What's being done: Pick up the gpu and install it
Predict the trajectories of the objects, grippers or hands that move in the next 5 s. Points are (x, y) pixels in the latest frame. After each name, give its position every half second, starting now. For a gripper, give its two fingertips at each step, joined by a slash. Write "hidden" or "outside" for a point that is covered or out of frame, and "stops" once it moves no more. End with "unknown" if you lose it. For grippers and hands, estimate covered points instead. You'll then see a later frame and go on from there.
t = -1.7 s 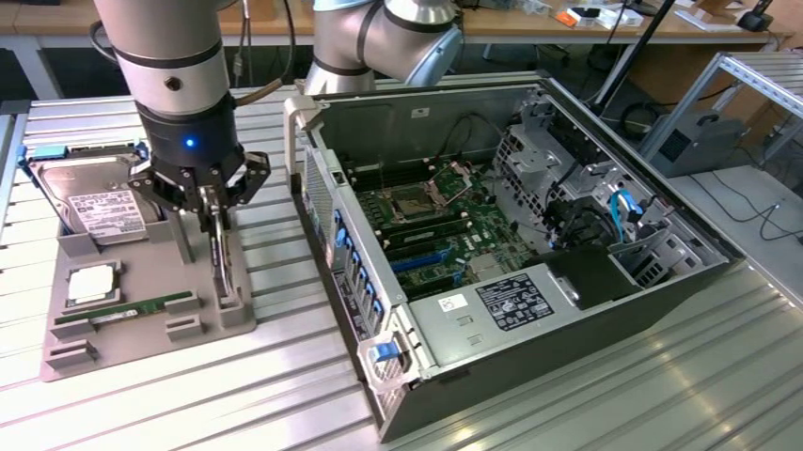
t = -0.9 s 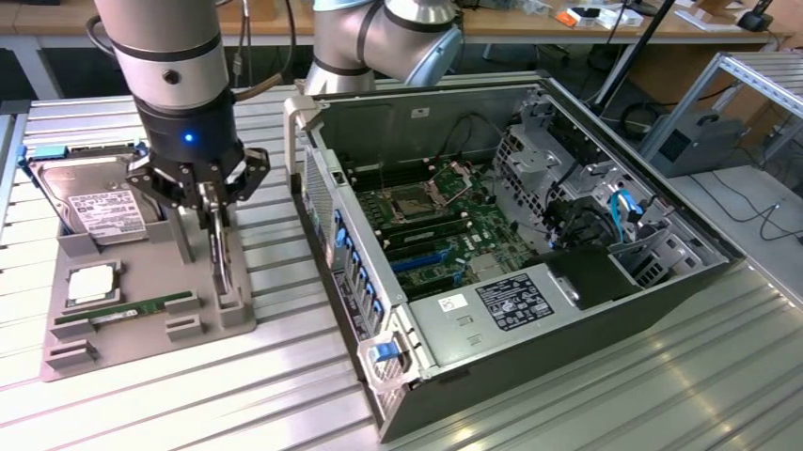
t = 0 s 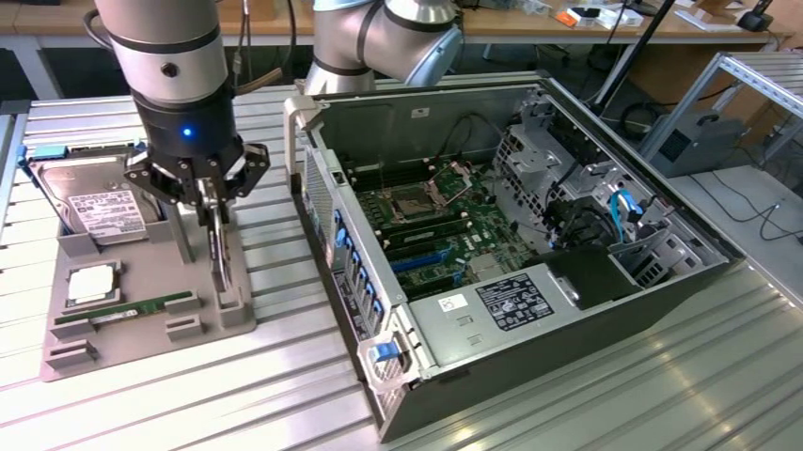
graphics card with metal bracket: (217, 241) (217, 238) (217, 236) (216, 234) (215, 232) (215, 230) (215, 230) (214, 228) (214, 226) stops
gripper: (224, 216)/(209, 218) (224, 215)/(208, 217) (224, 213)/(208, 215) (223, 211)/(207, 213) (223, 209)/(207, 211) (223, 208)/(207, 210) (223, 207)/(206, 209) (222, 206)/(206, 208) (222, 204)/(206, 206) stops

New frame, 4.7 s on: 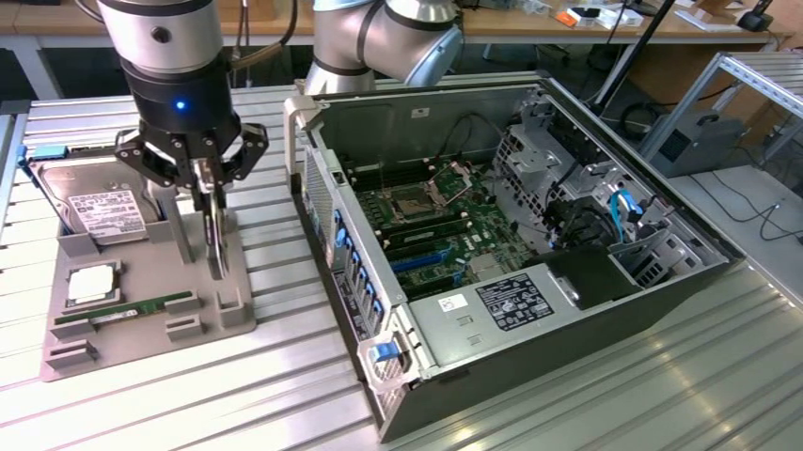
graphics card with metal bracket: (213, 223) (213, 221) (212, 218) (212, 217) (211, 214) (210, 213) (209, 211) (209, 209) (208, 207) stops
gripper: (221, 201)/(205, 203) (221, 199)/(205, 201) (221, 198)/(204, 199) (220, 195)/(204, 197) (220, 193)/(203, 195) (219, 191)/(202, 193) (219, 189)/(202, 191) (219, 188)/(202, 189) (218, 186)/(201, 188) stops

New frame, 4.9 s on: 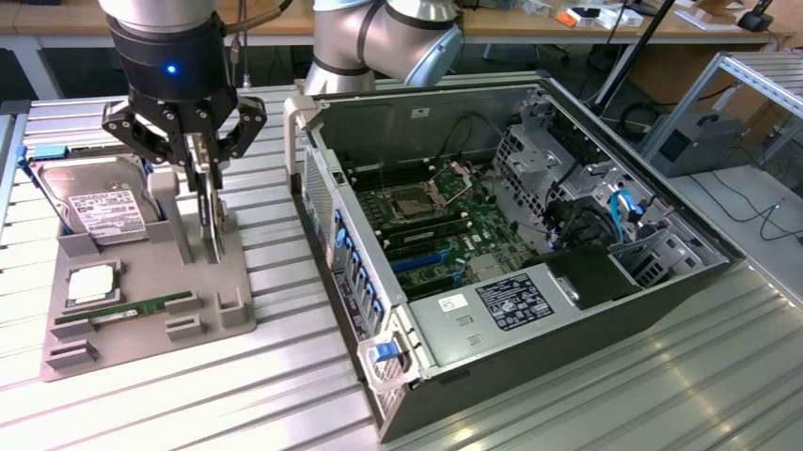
graphics card with metal bracket: (207, 203) (207, 200) (206, 198) (206, 194) (205, 192) (205, 190) (204, 189) stops
gripper: (218, 182)/(200, 183) (217, 180)/(200, 182) (217, 177)/(199, 179) (216, 174)/(198, 176) (216, 173)/(198, 174) (216, 171)/(198, 173) (215, 169)/(197, 171) (215, 168)/(197, 169) stops

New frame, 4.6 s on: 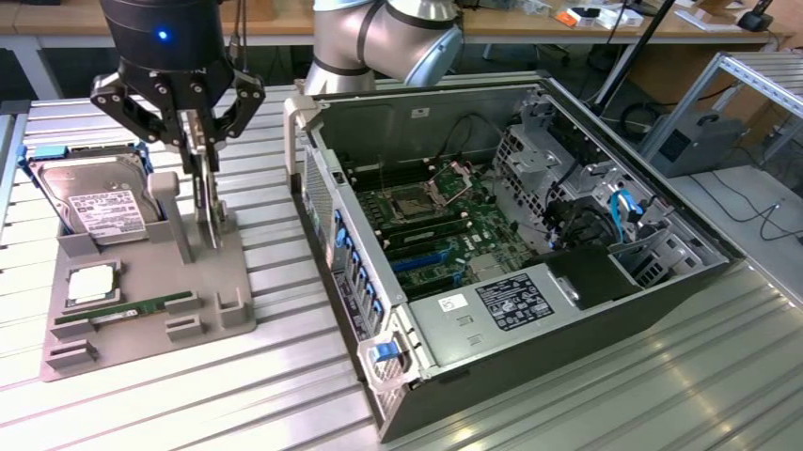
graphics card with metal bracket: (203, 184) (203, 182) (203, 181) (202, 179) (202, 177) (201, 175) (201, 172) (200, 169) (199, 167) stops
gripper: (214, 164)/(196, 166) (214, 162)/(196, 164) (214, 161)/(195, 162) (213, 159)/(195, 161) (213, 157)/(194, 158) (212, 154)/(194, 156) (212, 152)/(193, 154) (211, 148)/(192, 150) (210, 145)/(191, 147) (210, 142)/(191, 144) (209, 139)/(190, 140)

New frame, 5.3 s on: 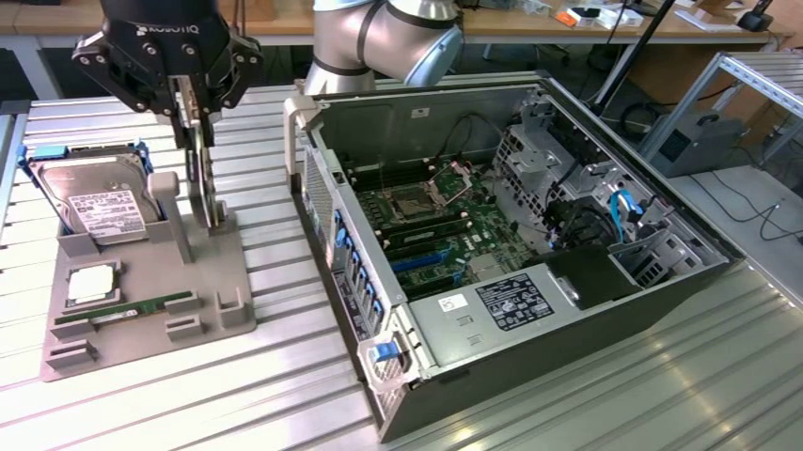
graphics card with metal bracket: (197, 160) (196, 156) (195, 152) (194, 148) (193, 144) (192, 140) (192, 137) (191, 134) (191, 131) (190, 128) (189, 124)
gripper: (209, 138)/(189, 139) (208, 134)/(188, 135) (208, 130)/(188, 132) (207, 126)/(186, 127) (206, 121)/(185, 122) (205, 118)/(185, 119) (204, 115)/(184, 116) (204, 112)/(183, 113) (203, 109)/(182, 110) stops

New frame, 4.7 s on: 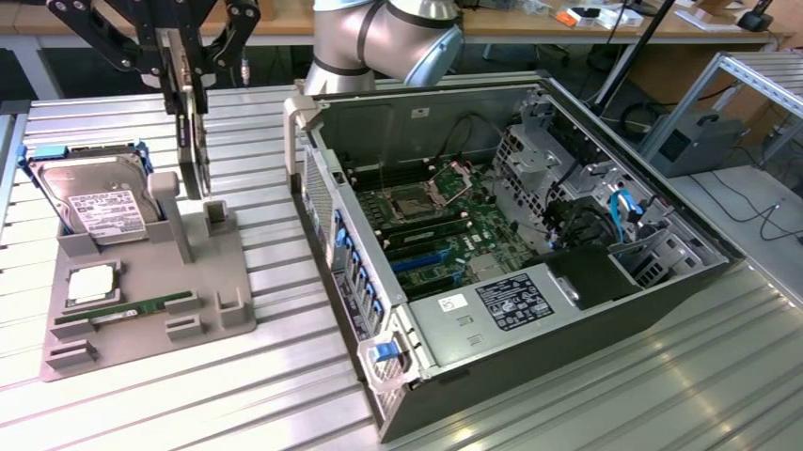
graphics card with metal bracket: (189, 127) (188, 123) (188, 119) (187, 115) (186, 112) (186, 108) (186, 106) (186, 105) (193, 104) (204, 102) (220, 101)
gripper: (202, 105)/(181, 106) (202, 101)/(180, 102) (201, 98)/(179, 99) (200, 93)/(178, 94) (200, 90)/(178, 91) (199, 87)/(177, 88) (198, 84)/(176, 85) (198, 84)/(176, 85) (202, 84)/(180, 85) (216, 83)/(194, 84) (230, 83)/(209, 83)

